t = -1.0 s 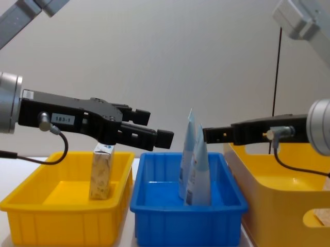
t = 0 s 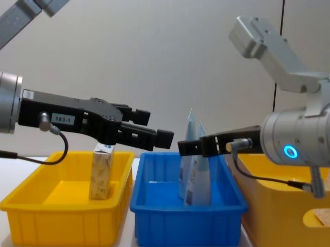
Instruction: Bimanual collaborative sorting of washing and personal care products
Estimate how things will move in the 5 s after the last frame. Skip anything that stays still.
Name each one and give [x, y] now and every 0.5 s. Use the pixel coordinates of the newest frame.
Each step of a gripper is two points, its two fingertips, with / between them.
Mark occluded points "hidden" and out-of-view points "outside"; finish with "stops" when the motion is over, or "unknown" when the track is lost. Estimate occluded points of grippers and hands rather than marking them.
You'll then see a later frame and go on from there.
white and light blue tube: [199, 173] [199, 173] [199, 173] [199, 173] [199, 173] [203, 167] [208, 161] [213, 154] [231, 120] [262, 81] [286, 75]
right gripper: [179, 149]/[201, 144] [175, 152]/[203, 146] [178, 156]/[206, 148] [178, 156]/[206, 148] [183, 153]/[200, 149] [191, 146]/[202, 143] [199, 138]/[207, 135] [207, 129]/[212, 128] [228, 93]/[233, 93] [262, 53]/[267, 54] [286, 47]/[291, 48]

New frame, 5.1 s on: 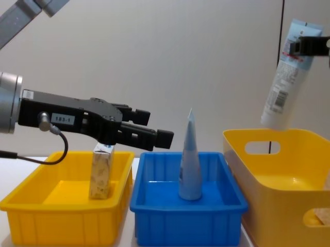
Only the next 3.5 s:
white and light blue tube: [290, 75] [291, 104] [294, 190] [296, 197] stops
right gripper: [290, 48]/[295, 49] [288, 56]/[297, 57] [278, 60]/[306, 60] [269, 60]/[307, 60] [257, 56]/[292, 59] [245, 57]/[278, 61] [232, 61]/[263, 65] [227, 64]/[257, 68]

